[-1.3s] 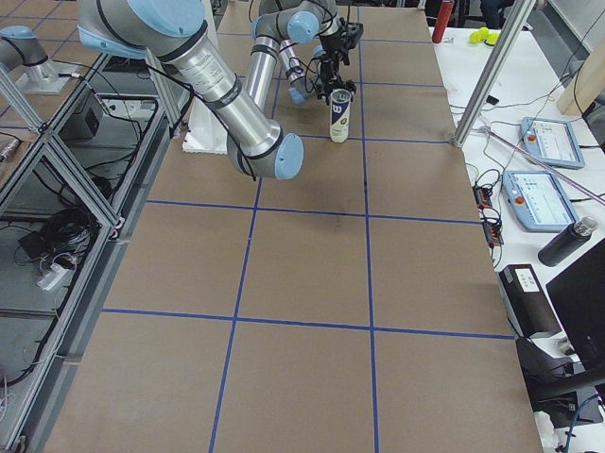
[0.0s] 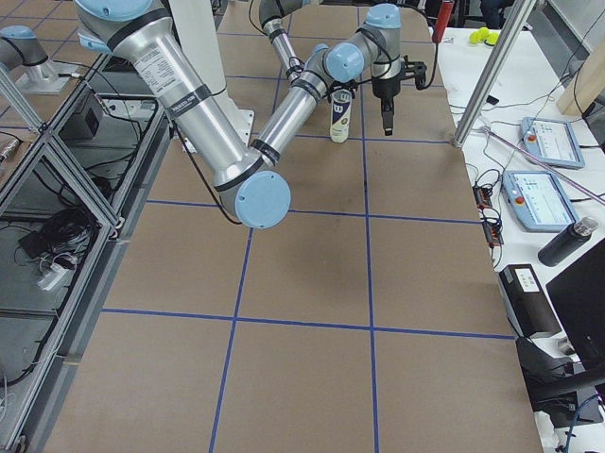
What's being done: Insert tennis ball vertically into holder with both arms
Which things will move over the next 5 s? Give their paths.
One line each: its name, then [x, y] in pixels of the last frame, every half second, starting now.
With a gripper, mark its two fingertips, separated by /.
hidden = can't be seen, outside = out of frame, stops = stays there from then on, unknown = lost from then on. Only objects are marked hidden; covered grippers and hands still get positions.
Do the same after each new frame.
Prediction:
robot's left gripper: [354, 98]/[332, 102] [354, 95]/[332, 99] [361, 83]/[338, 87] [385, 62]/[364, 69] [407, 38]/[389, 48] [423, 23]/[406, 32] [426, 11]/[411, 20] outside outside outside outside/[382, 4]
robot's right gripper: [388, 117]/[389, 136] [401, 174]/[408, 197] [404, 219]/[412, 245] [388, 254]/[395, 283] [373, 275]/[380, 306] [370, 279]/[376, 309] [368, 280]/[374, 311] [368, 281]/[374, 311] stops

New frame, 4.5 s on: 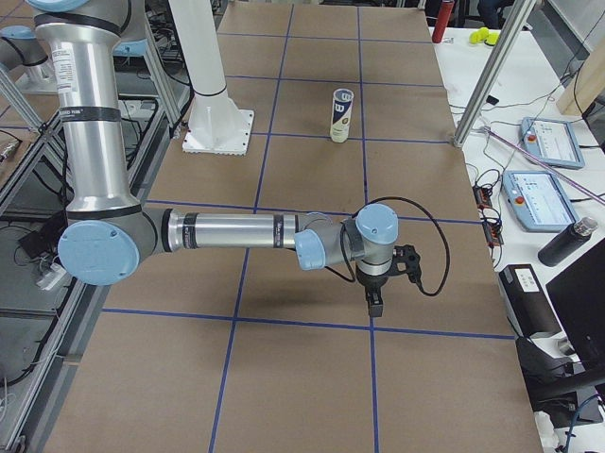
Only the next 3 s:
robot's left gripper: outside outside/[384, 3] outside/[374, 5] outside/[369, 7] [362, 1]/[359, 10] outside/[350, 7] outside/[349, 4]
robot's right gripper: [367, 282]/[373, 313] [365, 284]/[370, 314] [364, 285]/[369, 315] [363, 286]/[368, 316] [360, 287]/[364, 318] [357, 284]/[360, 315] [352, 282]/[354, 314]

